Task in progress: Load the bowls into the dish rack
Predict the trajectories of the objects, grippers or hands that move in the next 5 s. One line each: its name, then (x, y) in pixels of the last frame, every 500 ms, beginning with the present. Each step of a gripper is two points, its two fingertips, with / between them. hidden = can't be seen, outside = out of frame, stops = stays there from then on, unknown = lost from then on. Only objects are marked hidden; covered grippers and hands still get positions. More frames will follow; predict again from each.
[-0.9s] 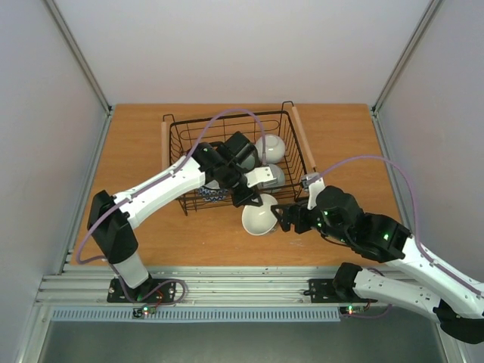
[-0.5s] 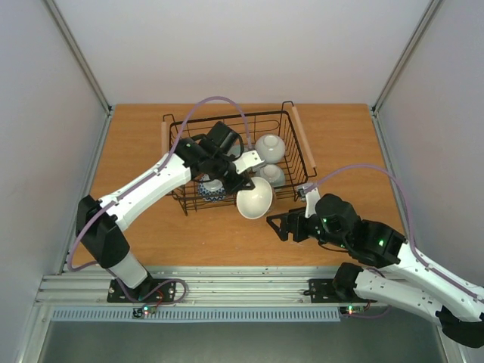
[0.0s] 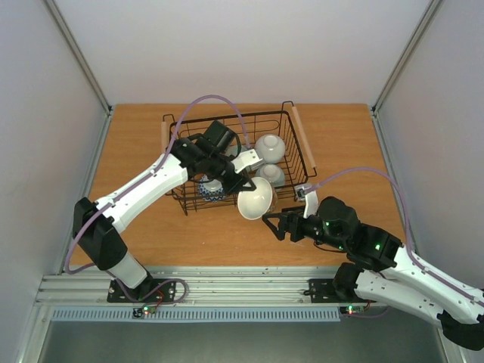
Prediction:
robot's left gripper: (256, 188)/(256, 188) (258, 189)/(258, 190) (259, 185)/(259, 186) (255, 183)/(255, 184) (255, 187)/(255, 188) (258, 191)/(259, 192) (257, 190)/(257, 191) (255, 186)/(255, 187) (255, 186)/(255, 187) (241, 159)/(251, 178) (196, 125)/(217, 144)
robot's right gripper: (262, 218)/(281, 203) (258, 211)/(277, 196) (262, 204)/(275, 196) (272, 197)/(272, 197) (260, 206)/(282, 190) (253, 202)/(274, 186) (252, 204)/(272, 190) (257, 201)/(269, 195) (256, 201)/(270, 194) (255, 187)/(273, 176) (240, 159)/(257, 146)

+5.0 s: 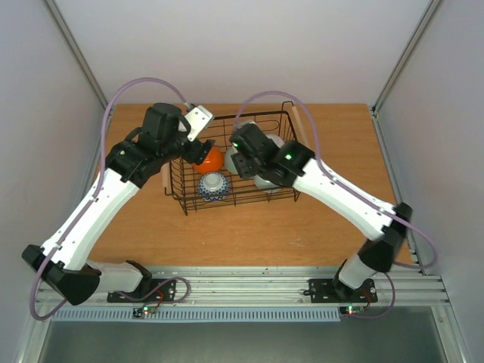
beige bowl with white interior: hidden hidden (249, 178) (249, 180) (248, 181) (247, 184) (246, 185) (246, 186) (247, 191) stops
robot's left gripper: (195, 124)/(216, 143) (192, 127)/(214, 148) (169, 117)/(196, 137) (148, 110)/(178, 127) (150, 109)/(180, 127) (152, 110)/(182, 128) (151, 110)/(182, 128) (151, 110)/(182, 128) (153, 111)/(184, 129) (141, 119)/(172, 135) (109, 139)/(142, 145)
robot's right gripper: (238, 158)/(255, 144) (244, 167)/(256, 152) (241, 173)/(252, 158) (241, 180)/(251, 164) (243, 182)/(252, 166) (240, 185)/(248, 167) (233, 190)/(244, 167) (230, 195)/(241, 171) (222, 182)/(236, 158) (244, 163)/(263, 141) (324, 151)/(358, 147)

